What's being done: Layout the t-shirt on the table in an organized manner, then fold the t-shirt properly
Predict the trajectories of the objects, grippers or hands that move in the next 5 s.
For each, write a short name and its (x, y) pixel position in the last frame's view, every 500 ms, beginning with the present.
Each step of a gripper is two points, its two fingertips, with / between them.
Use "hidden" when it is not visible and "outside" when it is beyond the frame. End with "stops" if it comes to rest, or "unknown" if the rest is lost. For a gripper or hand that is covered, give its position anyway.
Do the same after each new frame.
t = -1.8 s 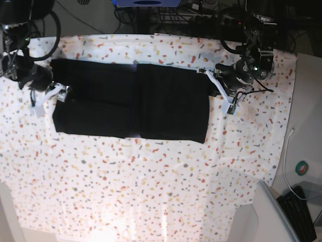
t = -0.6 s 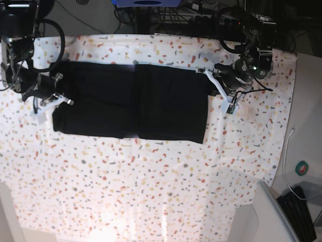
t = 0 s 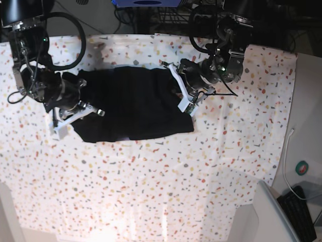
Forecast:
black t-shirt: (132, 104) (143, 104) (146, 104) (149, 104) stops
robot's left gripper: (172, 91)/(171, 91) (177, 92)/(177, 92) (177, 92)/(177, 92) (178, 91)/(178, 91) (188, 93)/(188, 93) (231, 91)/(231, 91) (317, 72)/(317, 72) (316, 68)/(315, 68) (316, 60)/(316, 60) (302, 64)/(302, 64) (297, 73)/(297, 73)
robot's right gripper: (97, 115)/(95, 114) (124, 122)/(122, 121) (133, 111)/(131, 111) (143, 117)/(141, 116) (139, 116)/(137, 116) (146, 120)/(137, 118) (170, 114)/(151, 111) (206, 107)/(185, 114) (131, 141)/(130, 141) (170, 123)/(170, 123) (172, 94)/(172, 94)

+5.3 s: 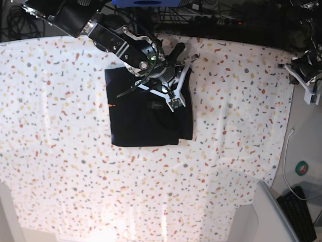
black t-shirt: (150, 105) (150, 105) (150, 105) (150, 104) (151, 97) (160, 100) (157, 98) (154, 96) stops
robot's left gripper: (292, 82)/(292, 82) (242, 109)/(227, 106) (207, 102)/(181, 99) (185, 103)/(169, 100) (179, 103)/(178, 101) (168, 127)/(168, 124) (152, 123)/(152, 120) (156, 125)/(157, 122) (148, 157)/(149, 128) (233, 127)/(233, 127) (230, 21)/(230, 21)
robot's right gripper: (178, 87)/(177, 87) (130, 122)/(130, 122) (110, 114)/(110, 114) (109, 113)/(109, 113) (66, 119)/(66, 119) (46, 109)/(46, 109) (47, 104)/(47, 104) (48, 104)/(48, 103) (49, 103)/(49, 103) (38, 87)/(37, 87) (36, 0)/(36, 0)

